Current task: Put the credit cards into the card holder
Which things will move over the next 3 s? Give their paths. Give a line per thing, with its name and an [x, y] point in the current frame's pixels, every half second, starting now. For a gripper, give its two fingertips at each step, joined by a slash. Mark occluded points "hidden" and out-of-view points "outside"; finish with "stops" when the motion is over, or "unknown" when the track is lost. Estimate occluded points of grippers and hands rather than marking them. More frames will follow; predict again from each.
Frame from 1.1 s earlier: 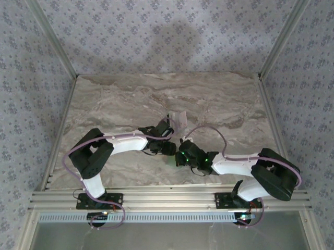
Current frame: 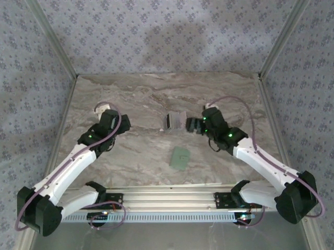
robot's left gripper: [104, 125]/[123, 119] [91, 125]/[109, 118] [92, 115]/[111, 112] [86, 126]/[104, 122] [88, 123]/[106, 119] [91, 122]/[109, 119] [92, 122]/[109, 118]
robot's right gripper: [190, 122]/[208, 123] [232, 116]/[250, 125] [231, 119]/[250, 124] [232, 117]/[250, 122] [227, 119]/[245, 121] stops

